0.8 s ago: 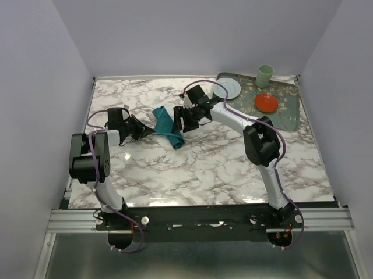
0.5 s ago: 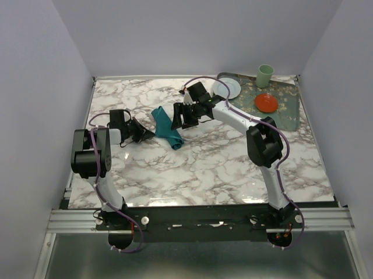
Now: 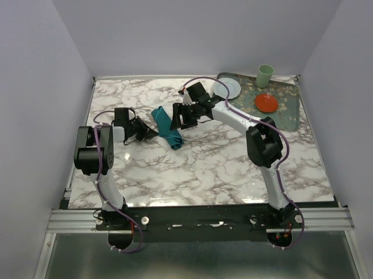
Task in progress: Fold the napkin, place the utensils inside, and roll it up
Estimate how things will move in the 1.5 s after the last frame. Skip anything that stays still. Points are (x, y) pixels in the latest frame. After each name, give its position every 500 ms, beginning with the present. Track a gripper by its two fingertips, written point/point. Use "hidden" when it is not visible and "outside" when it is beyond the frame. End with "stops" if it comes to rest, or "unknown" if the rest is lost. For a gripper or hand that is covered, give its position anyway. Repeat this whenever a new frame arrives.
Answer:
robot's left gripper: (156, 133)/(156, 133) (155, 135)/(155, 135) (148, 134)/(150, 131) (169, 122)/(172, 121)
robot's right gripper: (171, 129)/(181, 129) (171, 129)/(181, 129) (172, 132)/(183, 131) (194, 140)/(208, 135)

